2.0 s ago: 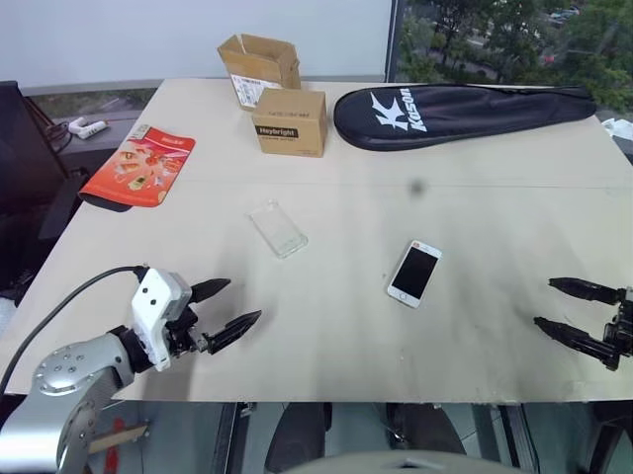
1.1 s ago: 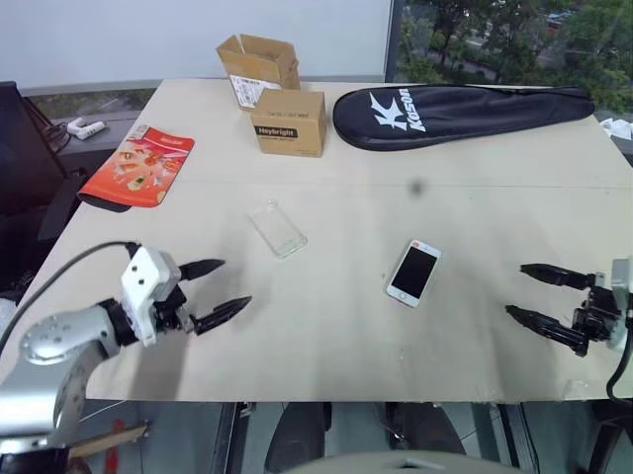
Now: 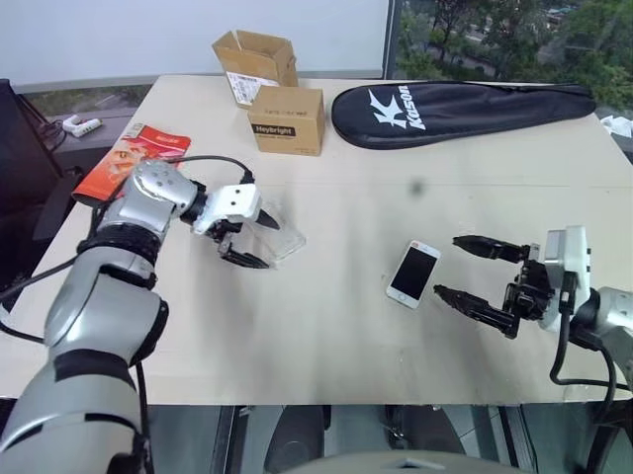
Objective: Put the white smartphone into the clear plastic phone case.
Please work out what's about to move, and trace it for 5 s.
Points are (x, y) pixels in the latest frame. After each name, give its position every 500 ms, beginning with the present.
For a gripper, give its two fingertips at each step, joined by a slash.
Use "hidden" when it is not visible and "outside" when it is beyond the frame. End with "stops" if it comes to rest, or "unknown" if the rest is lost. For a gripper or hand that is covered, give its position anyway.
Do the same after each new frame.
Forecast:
clear plastic phone case: (278, 229) (278, 229) (270, 228) (308, 241) (335, 262) (348, 273) stops
left gripper: (280, 228)/(269, 267) (282, 236)/(270, 273) (283, 249)/(283, 256) (322, 262)/(322, 269) (360, 278)/(363, 290) (381, 277)/(392, 303) (340, 240)/(354, 274) (295, 260)/(304, 303) (289, 260)/(299, 304) (289, 253)/(300, 297) (298, 232)/(312, 277)
right gripper: (452, 240)/(433, 287) (453, 234)/(434, 281) (456, 228)/(435, 276) (456, 225)/(435, 274) (454, 228)/(433, 276) (454, 229)/(432, 276) (429, 243)/(407, 285) (404, 233)/(380, 269) (404, 240)/(380, 271) (408, 256)/(386, 279) (428, 264)/(404, 285)

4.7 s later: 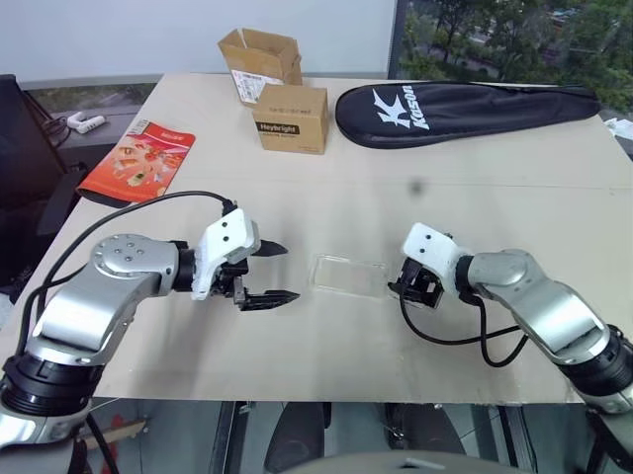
clear plastic phone case: (349, 276) (354, 276) (353, 276) (346, 276) (339, 276) (332, 277) (332, 278) (336, 279) stops
white smartphone: (421, 276) (429, 268) (429, 260) (421, 253) (411, 252) (402, 250) (392, 244) (370, 243) (354, 259) (356, 272) (356, 278)
left gripper: (289, 252)/(301, 295) (304, 219)/(320, 265) (314, 210)/(330, 258) (315, 220)/(328, 269) (310, 225)/(323, 273) (308, 228)/(320, 276) (302, 230)/(314, 277) (300, 229)/(308, 260) (317, 241)/(317, 248) (327, 265)/(325, 269) (324, 271)/(322, 275)
right gripper: (410, 263)/(388, 283) (439, 265)/(415, 286) (453, 262)/(428, 282) (450, 254)/(427, 276) (440, 246)/(419, 273) (428, 244)/(411, 272) (418, 240)/(405, 266) (397, 233)/(387, 264) (380, 243)/(374, 280) (379, 254)/(375, 290) (379, 259)/(375, 296)

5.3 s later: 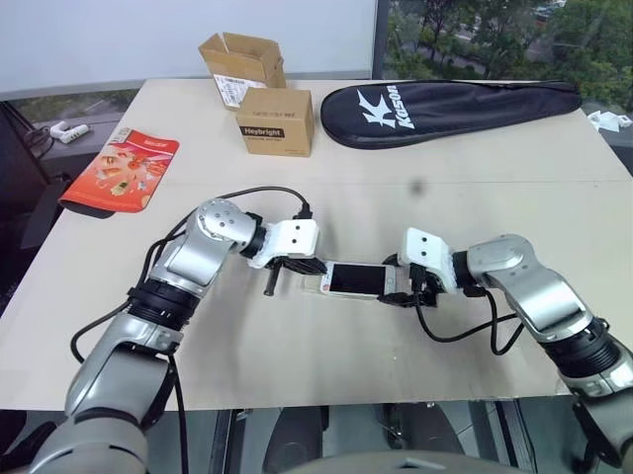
clear plastic phone case: (340, 279) (340, 278) (336, 278) (347, 276) (367, 276) (381, 274) (389, 274) (387, 274) (384, 275) (382, 278) (382, 280)
white smartphone: (358, 279) (357, 279) (355, 279) (366, 278) (373, 276) (382, 271) (389, 271) (387, 272) (384, 273) (382, 276) (382, 279)
left gripper: (327, 268)/(325, 272) (330, 268)/(328, 272) (305, 259)/(304, 263) (296, 264)/(295, 268) (332, 259)/(331, 263) (351, 254)/(349, 258) (366, 243)/(365, 247) (399, 264)/(397, 269) (392, 268)/(390, 272) (384, 269)/(382, 273) (379, 270)/(377, 274)
right gripper: (382, 262)/(377, 298) (380, 263)/(371, 303) (408, 264)/(398, 305) (407, 276)/(407, 280) (410, 278)/(410, 282) (422, 270)/(422, 274) (448, 253)/(448, 257) (413, 253)/(413, 257) (411, 265)/(411, 269) (410, 273)/(410, 277) (410, 283)/(410, 287)

